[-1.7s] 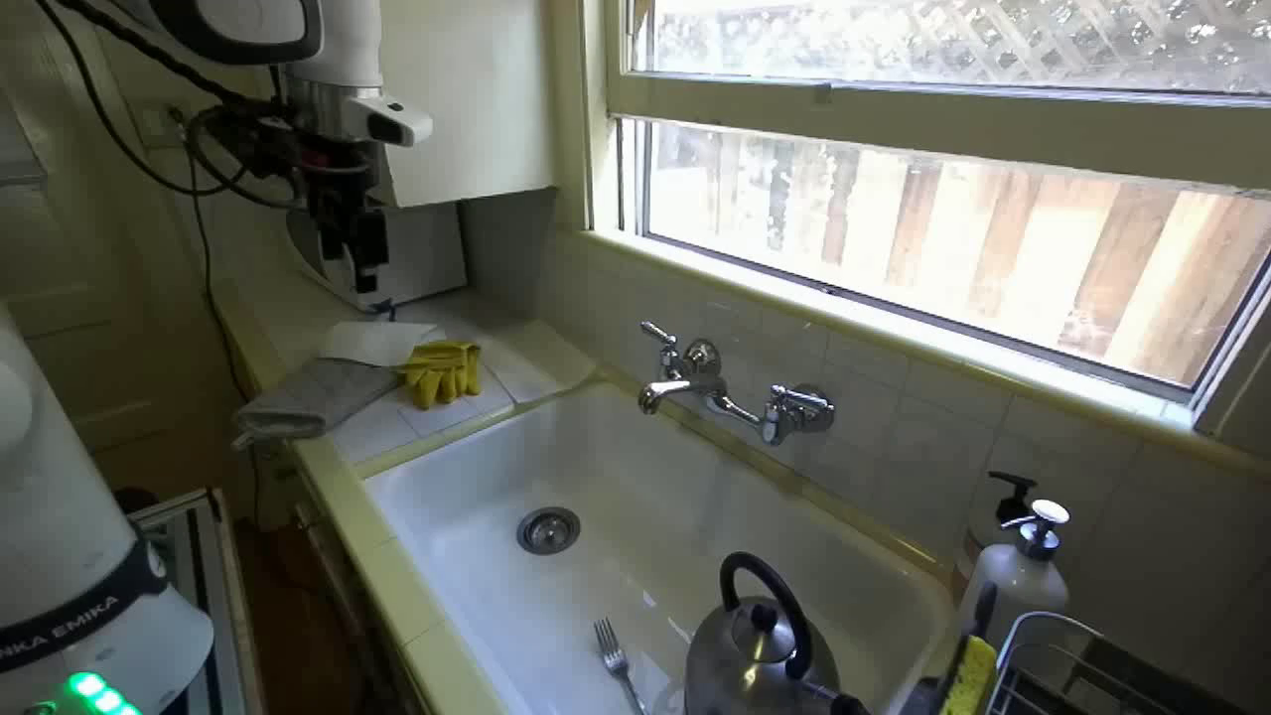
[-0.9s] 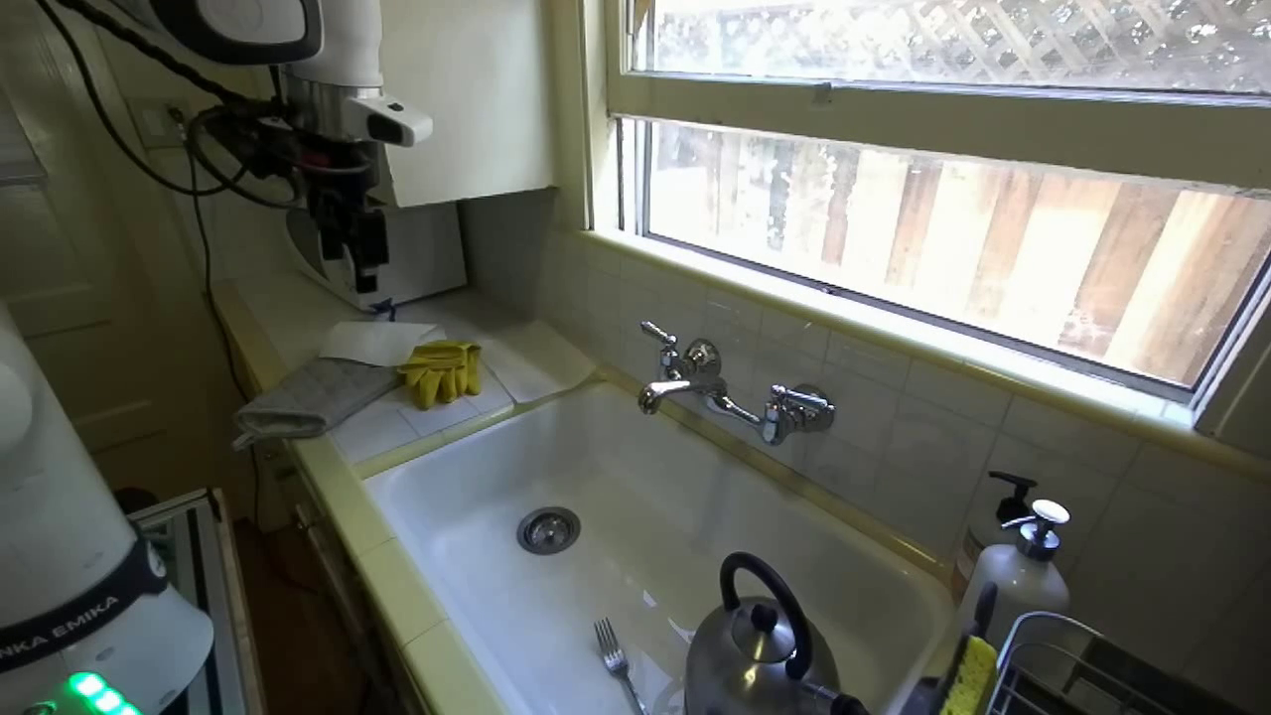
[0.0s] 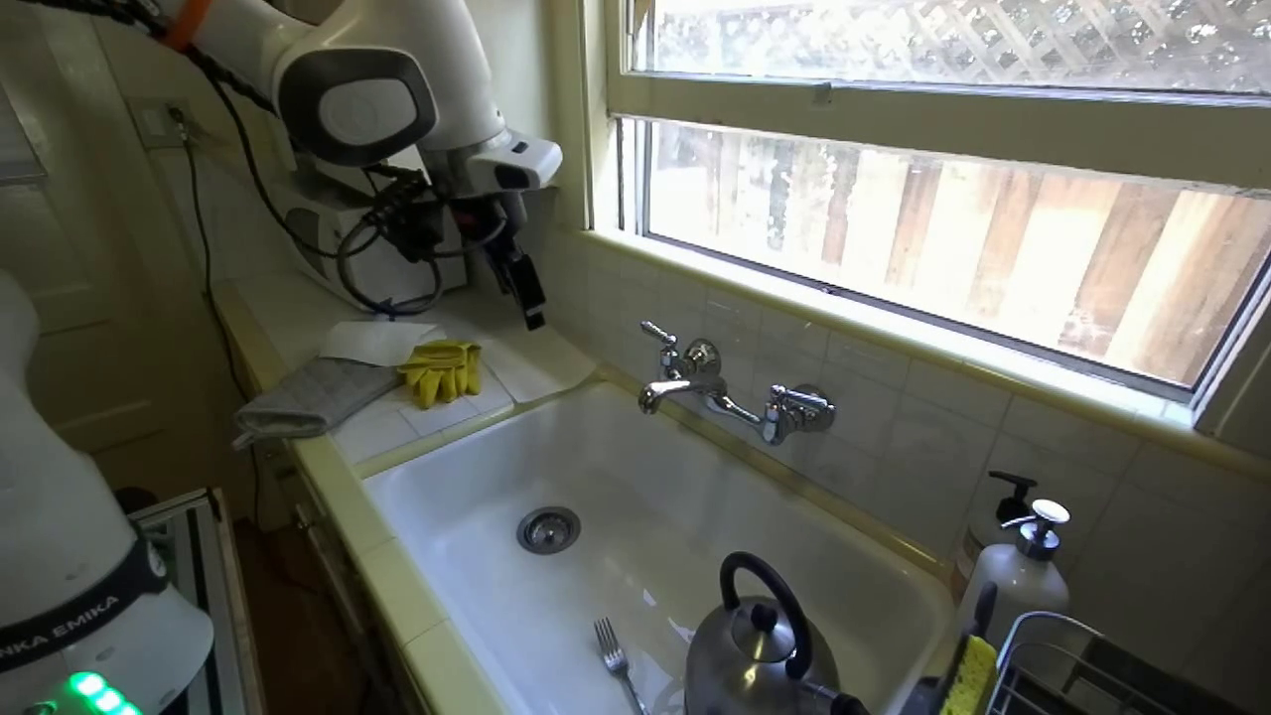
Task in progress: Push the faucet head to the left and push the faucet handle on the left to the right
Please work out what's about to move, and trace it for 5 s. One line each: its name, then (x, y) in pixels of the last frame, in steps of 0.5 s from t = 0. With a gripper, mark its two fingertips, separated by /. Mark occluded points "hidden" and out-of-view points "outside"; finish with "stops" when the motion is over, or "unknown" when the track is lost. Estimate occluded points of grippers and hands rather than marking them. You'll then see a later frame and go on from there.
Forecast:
gripper: (536, 327)/(511, 295) (581, 356)/(556, 324) (596, 360)/(569, 329) (635, 384)/(599, 354) (665, 391)/(621, 364) (670, 394)/(624, 370) (668, 394)/(625, 367) (664, 392)/(627, 365) (657, 388)/(625, 360) stops

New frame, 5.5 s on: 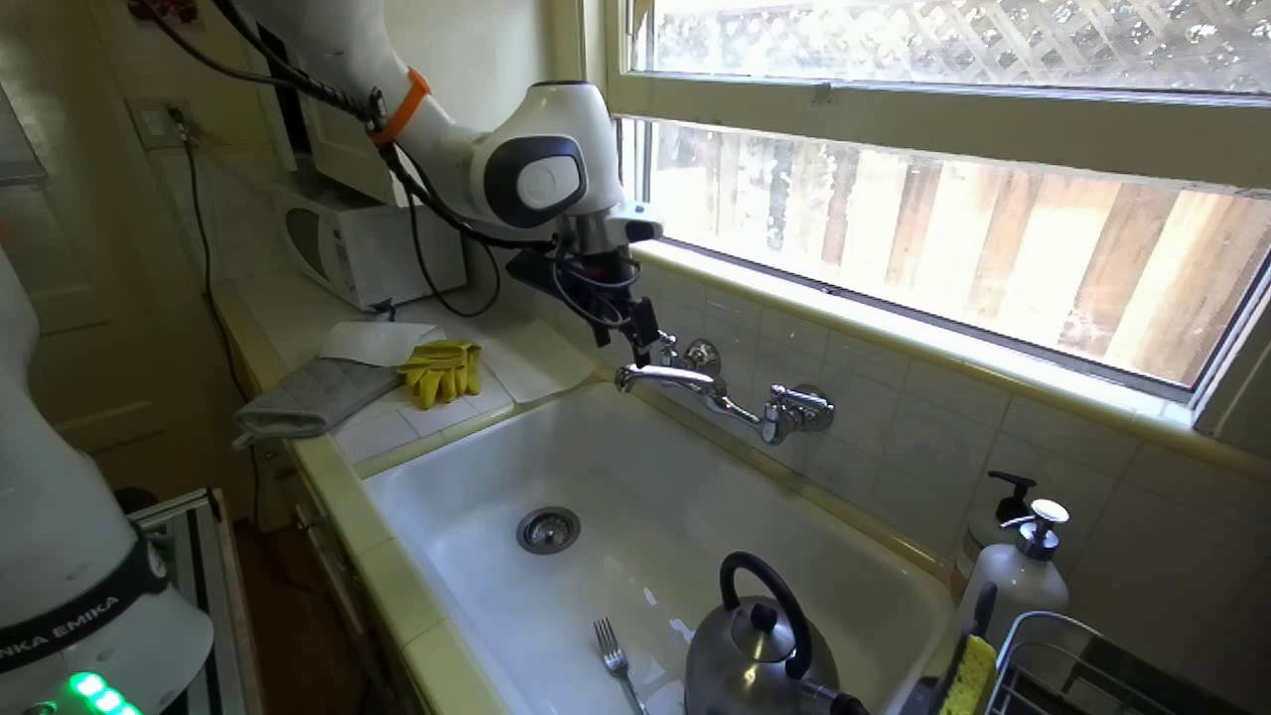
gripper: (643, 367)/(605, 348) (626, 327)/(593, 309) (621, 321)/(605, 298) (633, 336)/(632, 310) (643, 345)/(649, 318) (648, 354)/(657, 328) (648, 350)/(650, 327) (641, 354)/(638, 335) (640, 355)/(635, 337) (638, 334)/(629, 316) (636, 309)/(614, 288)

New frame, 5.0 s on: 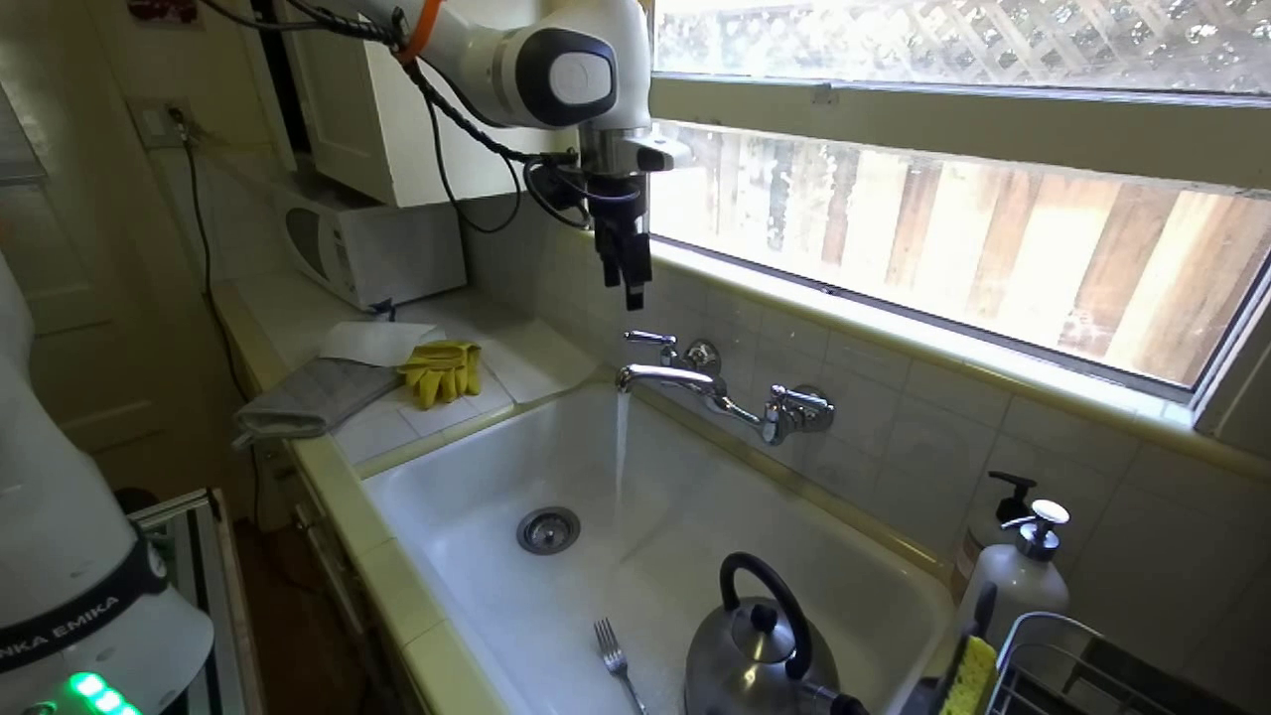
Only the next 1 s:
gripper: (636, 309)/(614, 288) (627, 314)/(595, 292) (613, 325)/(581, 302)

